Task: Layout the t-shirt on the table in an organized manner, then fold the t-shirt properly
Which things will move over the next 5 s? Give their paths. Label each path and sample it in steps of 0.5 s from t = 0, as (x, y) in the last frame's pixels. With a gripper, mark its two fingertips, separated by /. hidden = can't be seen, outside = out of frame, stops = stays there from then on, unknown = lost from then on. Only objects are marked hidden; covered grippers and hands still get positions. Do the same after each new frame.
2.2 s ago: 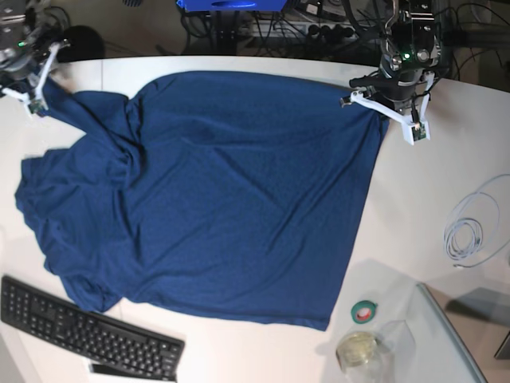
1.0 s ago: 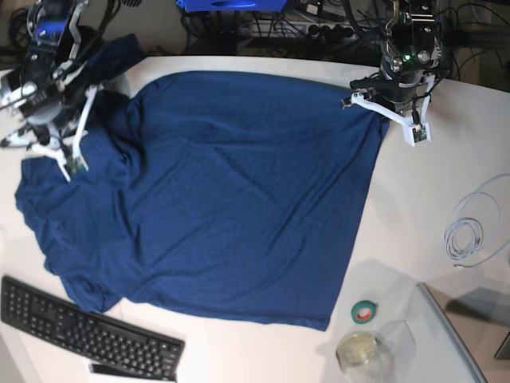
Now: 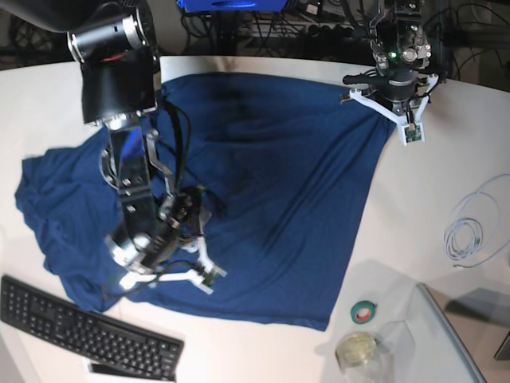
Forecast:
robot's right gripper: (190, 229)/(167, 255) (159, 166)/(136, 188) (142, 171)/(138, 175) (145, 177)/(136, 185) (143, 168)/(142, 169) (145, 221)/(143, 222) (253, 257)/(252, 259) (89, 265)/(62, 268) (71, 208)/(47, 199) (57, 197)/(34, 186) (53, 183)/(52, 183)

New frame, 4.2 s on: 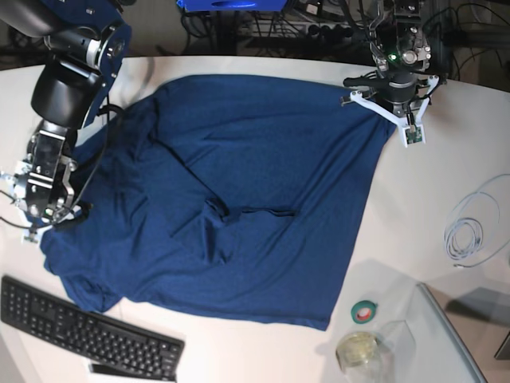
blue t-shirt: (209, 199) (208, 198) (208, 198) (207, 197) (208, 188) (209, 183) (211, 181) stops
robot's left gripper: (392, 116)/(391, 116) (392, 116)/(391, 116) (392, 116)/(391, 116) (398, 115)/(397, 115) (415, 107)/(414, 108) (415, 100)/(414, 100) (415, 100)/(415, 101) (426, 97)/(408, 102) (460, 90)/(436, 102) (441, 81)/(409, 98) (345, 202)/(298, 188)
robot's right gripper: (59, 201)/(36, 192) (61, 189)/(45, 182) (41, 168)/(40, 168) (43, 126)/(42, 125) (35, 103)/(34, 102) (43, 111)/(22, 98) (38, 115)/(38, 115) (34, 110)/(34, 109) (34, 129)/(17, 115) (60, 126)/(40, 120) (78, 137)/(56, 135)

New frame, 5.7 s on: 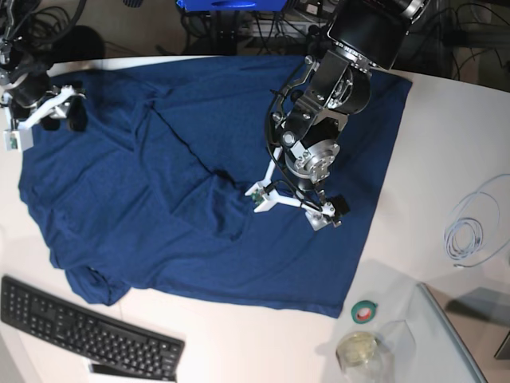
robot's left gripper: (319, 214)/(297, 176) (319, 215)/(306, 191) (303, 216)/(290, 193) (295, 207)/(289, 195) (290, 213)/(290, 213) (310, 252)/(310, 252) (307, 290)/(306, 290) (297, 302)/(297, 301) (315, 318)/(284, 301) (399, 212)/(355, 210) (433, 99)/(399, 111)
robot's right gripper: (78, 134)/(56, 132) (78, 135)/(56, 133) (78, 136)/(56, 134) (78, 136)/(56, 134) (78, 136)/(56, 134) (78, 137)/(56, 135) (79, 137)/(56, 135) (79, 137)/(57, 135) (80, 135)/(58, 133) (31, 131)/(11, 124) (20, 121)/(1, 113)

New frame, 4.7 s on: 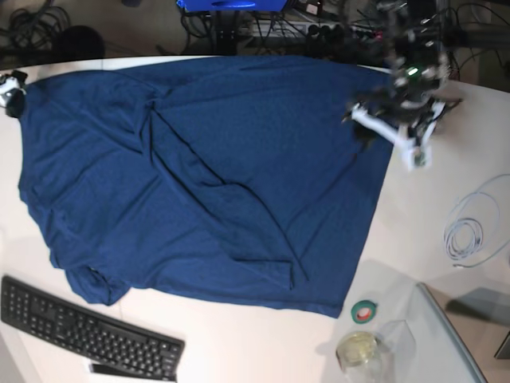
blue t-shirt: (210, 177) (210, 177) (210, 177) (210, 177) (210, 177) (210, 177) (209, 178) (207, 183) (205, 191) (201, 202) (201, 206)
robot's left gripper: (408, 139)/(367, 144) (430, 81)/(398, 93) (422, 81)/(397, 92) (394, 95)/(393, 95) (394, 105)/(392, 105) (394, 104)/(393, 104) (398, 116)/(396, 116) (403, 123)/(402, 123) (396, 143)/(395, 143) (379, 179)/(378, 180) (388, 186)/(387, 187)
robot's right gripper: (15, 121)/outside (20, 122)/(1, 114) (19, 121)/(0, 113) (34, 96)/(18, 87) (41, 100)/(26, 89) (43, 98)/(29, 87) (33, 101)/(32, 101) (31, 103)/(31, 103) (24, 131)/(24, 131) (39, 150)/(38, 150) (33, 148)/(33, 148)

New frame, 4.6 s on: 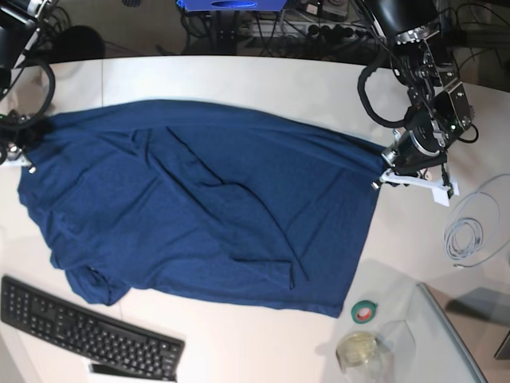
robot's left gripper: (388, 179)/(387, 179) (385, 185)/(384, 186) (387, 195)/(386, 195) (383, 193)/(383, 194) (403, 190)/(378, 214) (446, 136)/(428, 152) (430, 121)/(429, 122) (430, 113)/(424, 117) (433, 101)/(405, 121) (429, 112)/(403, 132) (406, 142)/(384, 164)
robot's right gripper: (33, 149)/(33, 148) (33, 149)/(33, 148) (30, 155)/(30, 155) (31, 155)/(30, 154) (23, 167)/(13, 156) (91, 143)/(84, 143) (51, 116)/(36, 101) (47, 132)/(37, 116) (39, 129)/(36, 121) (43, 123)/(42, 122) (43, 122)/(43, 121)

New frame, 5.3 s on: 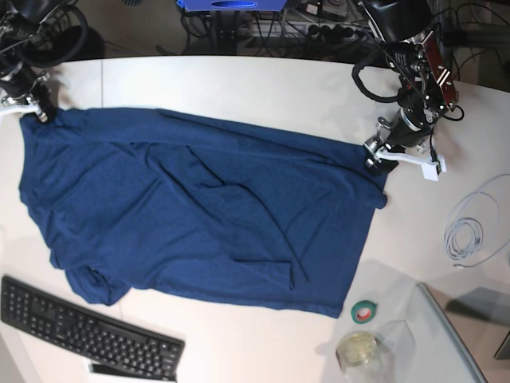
blue t-shirt: (201, 209) (201, 209) (200, 211) (199, 216) (205, 189) (207, 174) (208, 165) (210, 160) (215, 156) (220, 152) (222, 152)
robot's left gripper: (389, 154)/(371, 168) (385, 159)/(374, 168) (380, 161)/(379, 162) (403, 188)/(402, 189) (406, 138)/(405, 139) (412, 114)/(411, 115) (412, 105)/(411, 106) (413, 105)/(412, 106) (424, 97)/(423, 98) (425, 94)/(424, 95) (441, 80)/(414, 110)
robot's right gripper: (43, 122)/(43, 121) (45, 122)/(44, 121) (45, 122)/(44, 121) (24, 128)/(23, 127) (29, 119)/(28, 118) (31, 97)/(31, 96) (33, 87)/(33, 85) (40, 77)/(40, 76) (39, 79)/(39, 78) (39, 86)/(38, 85) (38, 98)/(32, 78)

